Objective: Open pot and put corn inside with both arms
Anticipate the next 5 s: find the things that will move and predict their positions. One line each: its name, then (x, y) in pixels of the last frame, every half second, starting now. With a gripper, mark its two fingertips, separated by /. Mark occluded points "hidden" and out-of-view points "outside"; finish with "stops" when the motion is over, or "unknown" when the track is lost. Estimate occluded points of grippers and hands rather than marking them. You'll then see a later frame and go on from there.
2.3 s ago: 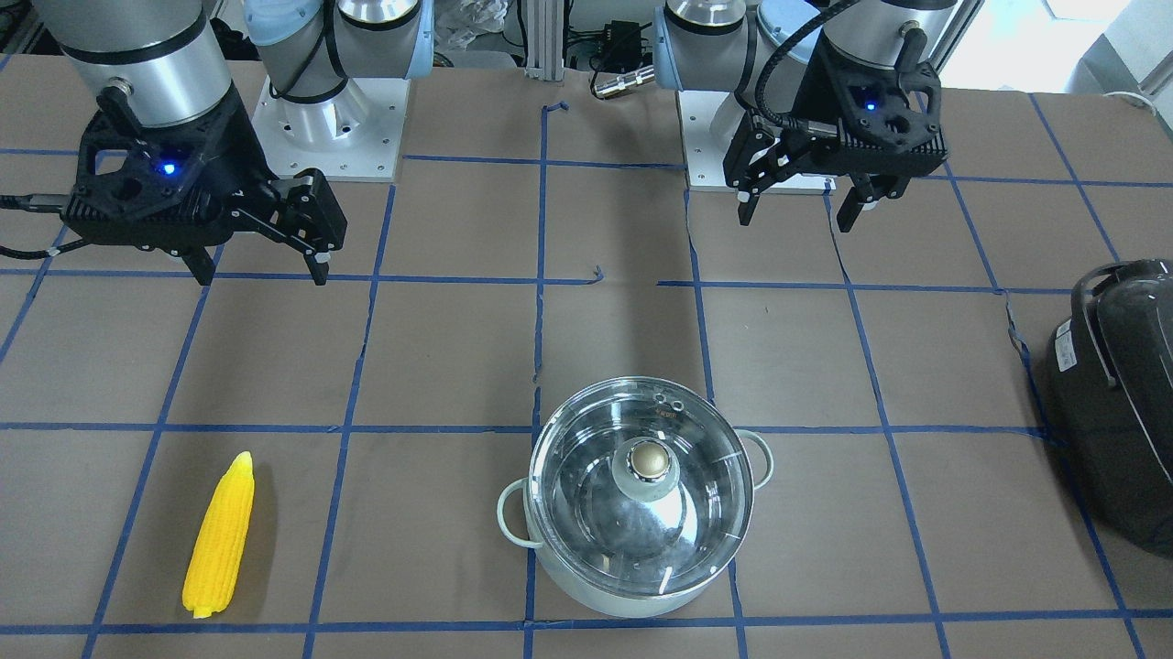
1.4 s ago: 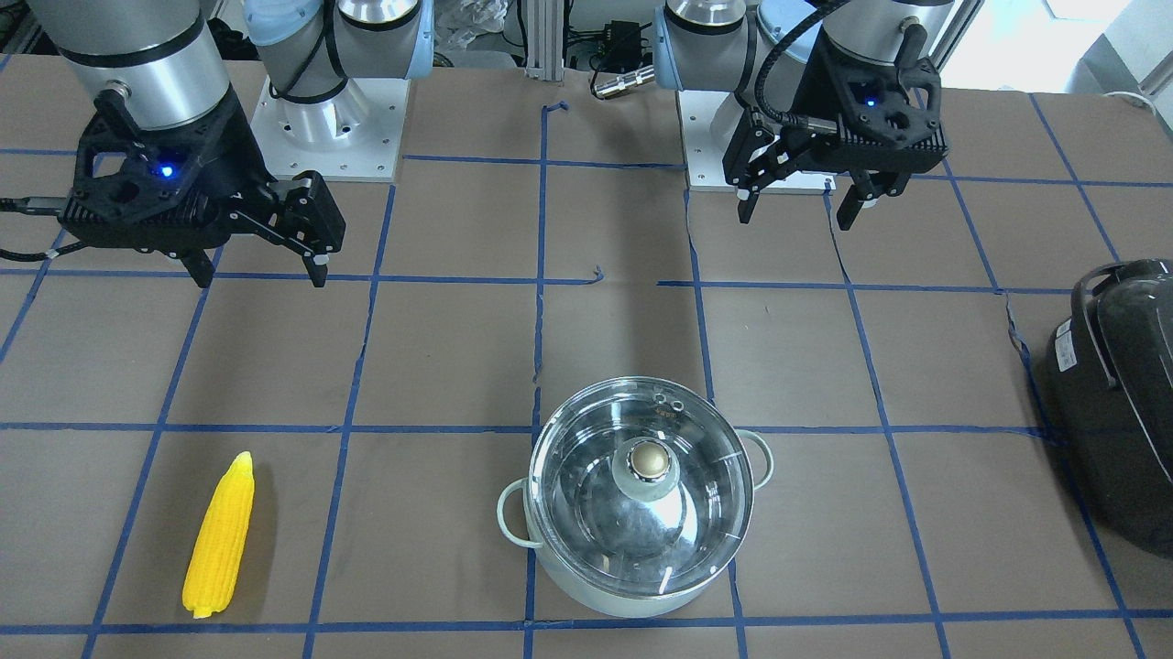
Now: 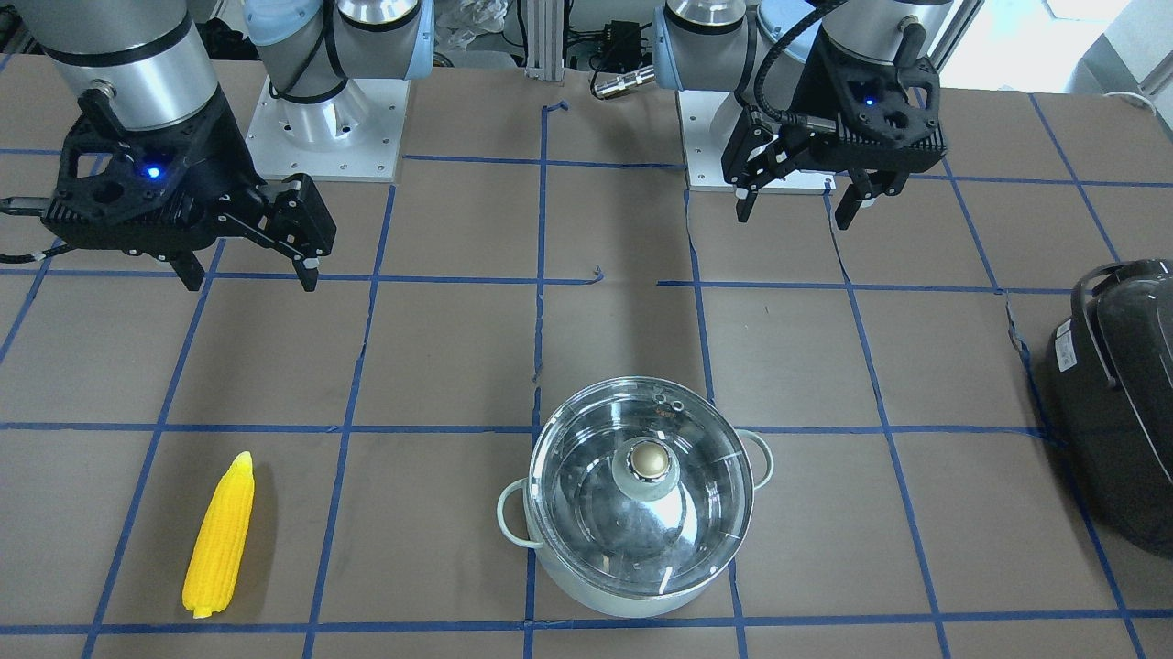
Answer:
robot's left gripper: (834, 226)/(744, 218) (836, 225)/(746, 218) (837, 226)/(747, 219) (842, 225)/(751, 218) (842, 225)/(751, 218) (842, 223)/(752, 216) (827, 280)/(741, 277) (793, 409)/(712, 412) (730, 456)/(647, 464) (690, 471)/(610, 480) (674, 469)/(617, 474)
robot's right gripper: (309, 284)/(204, 283) (308, 285)/(203, 284) (308, 285)/(203, 284) (308, 285)/(203, 285) (308, 285)/(202, 284) (307, 285)/(201, 284) (307, 285)/(201, 284) (266, 309)/(160, 306) (222, 427)/(121, 425) (196, 513)/(107, 510) (220, 540)/(139, 537)

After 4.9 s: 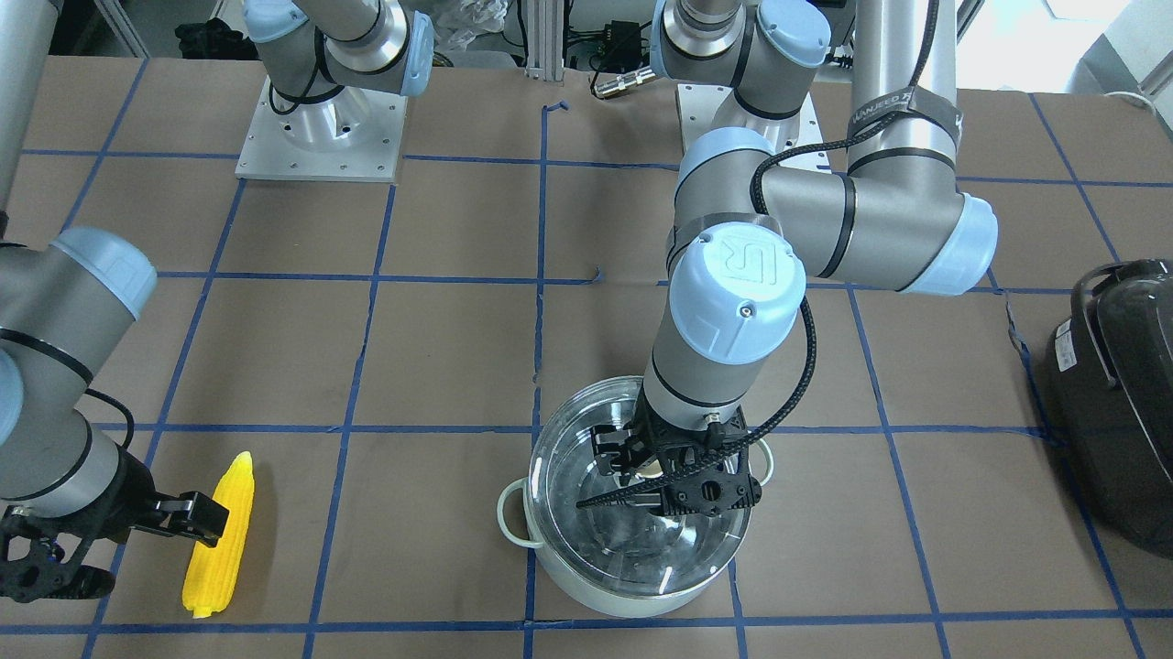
yellow corn cob: (220, 536) (220, 536) (214, 536) (207, 535) (200, 529) (345, 512) (491, 494) (618, 480) (635, 483) (652, 486) (652, 488)
glass pot lid: (642, 483) (646, 485) (737, 476) (842, 465) (924, 452) (912, 451) (901, 451) (891, 450) stops
robot's left gripper: (684, 467)/(610, 475) (667, 469)/(623, 473) (744, 470)/(698, 471) (891, 451)/(846, 449) (950, 453)/(909, 446) (922, 446)/(886, 440) (914, 445)/(879, 440) (933, 446)/(870, 435) (956, 417)/(884, 400) (957, 330)/(867, 310) (903, 253)/(805, 244)
robot's right gripper: (212, 537)/(129, 534) (235, 543)/(158, 540) (247, 548)/(174, 544) (240, 551)/(188, 548) (220, 546)/(190, 545) (310, 535)/(277, 538) (488, 497)/(454, 500) (650, 477)/(617, 476) (678, 482)/(648, 481) (671, 488)/(643, 487) (665, 489)/(635, 490)

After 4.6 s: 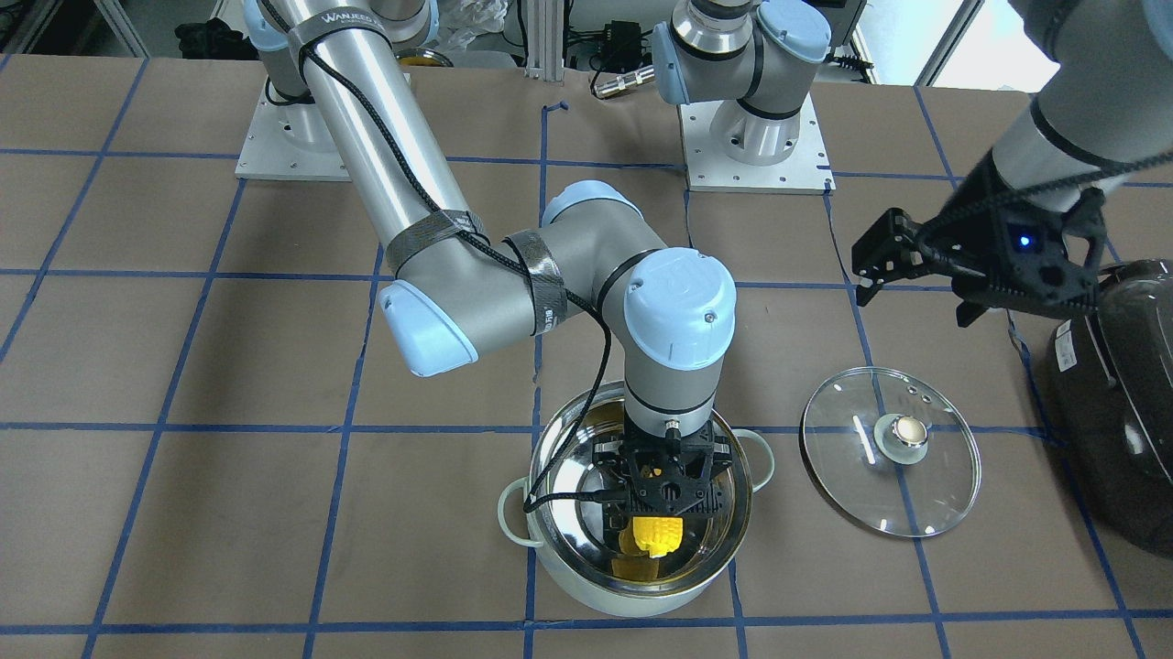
robot's left gripper: (950, 316)/(858, 296) (896, 250)/(798, 242) (858, 231)/(761, 228) stops
robot's right gripper: (670, 488)/(641, 488) (665, 489)/(633, 490) (676, 490)/(623, 495) (669, 479)/(589, 486) (539, 435)/(444, 443) (346, 328)/(235, 339) (319, 267)/(212, 278) stops

